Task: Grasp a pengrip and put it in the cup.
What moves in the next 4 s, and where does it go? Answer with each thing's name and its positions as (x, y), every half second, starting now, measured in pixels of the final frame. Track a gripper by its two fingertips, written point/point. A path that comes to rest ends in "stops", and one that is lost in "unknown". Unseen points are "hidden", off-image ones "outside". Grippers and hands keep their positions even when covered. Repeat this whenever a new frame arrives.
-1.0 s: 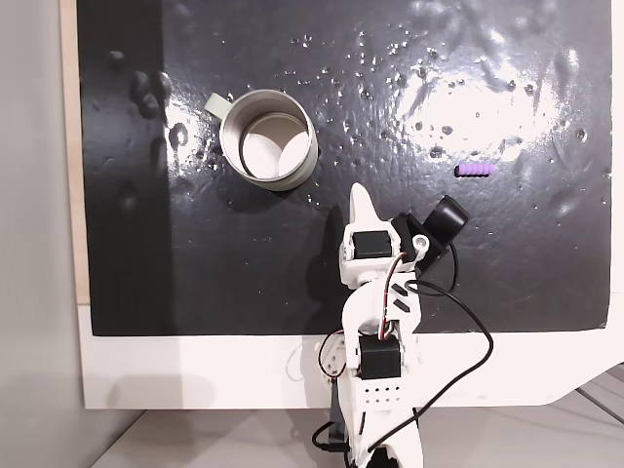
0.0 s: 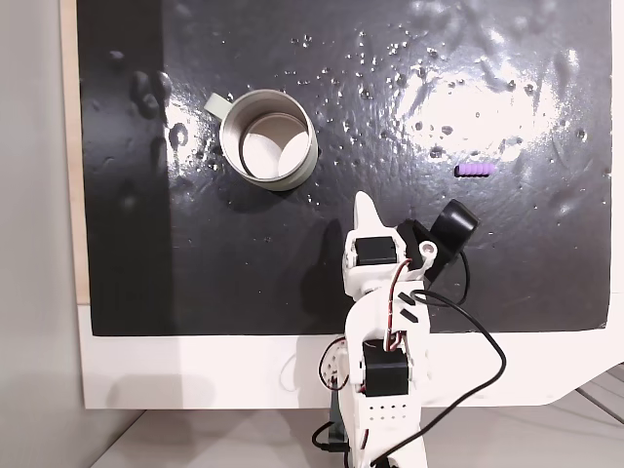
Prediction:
purple pen grip: (475, 170) (475, 170) (475, 170) (475, 170) (475, 170) (491, 178) hidden hidden hidden
gripper: (370, 197)/(370, 197) (434, 183)/(438, 171) (480, 183)/(490, 144) (485, 190)/(490, 151) (470, 200)/(471, 170) (475, 197)/(475, 195) (491, 172)/(492, 170) (374, 138)/(374, 136) (274, 139)/(273, 137)

